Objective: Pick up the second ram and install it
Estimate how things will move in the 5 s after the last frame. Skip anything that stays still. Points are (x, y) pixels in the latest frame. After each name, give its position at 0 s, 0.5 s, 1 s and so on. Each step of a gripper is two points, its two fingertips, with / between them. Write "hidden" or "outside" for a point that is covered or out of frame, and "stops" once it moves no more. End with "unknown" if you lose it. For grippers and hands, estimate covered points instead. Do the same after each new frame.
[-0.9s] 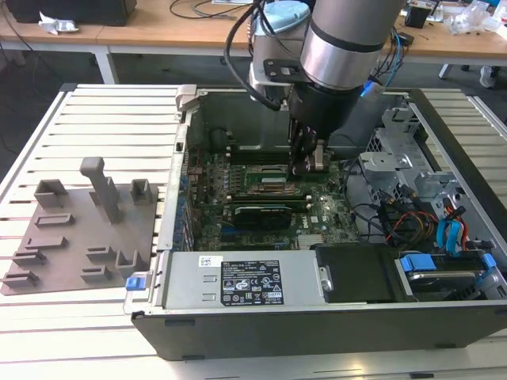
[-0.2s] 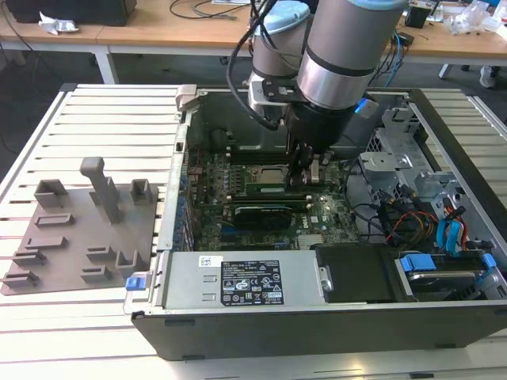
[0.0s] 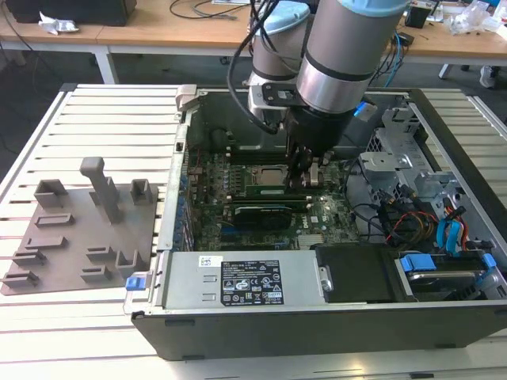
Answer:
green RAM stick: (284, 191) (283, 195) (279, 193) (273, 192) (272, 188) (272, 190) stops
black robot gripper: (290, 191)/(291, 186) (289, 195)/(289, 190) (283, 193)/(284, 188) (276, 192)/(277, 187) (275, 188)/(276, 183) (275, 190)/(276, 186) stops

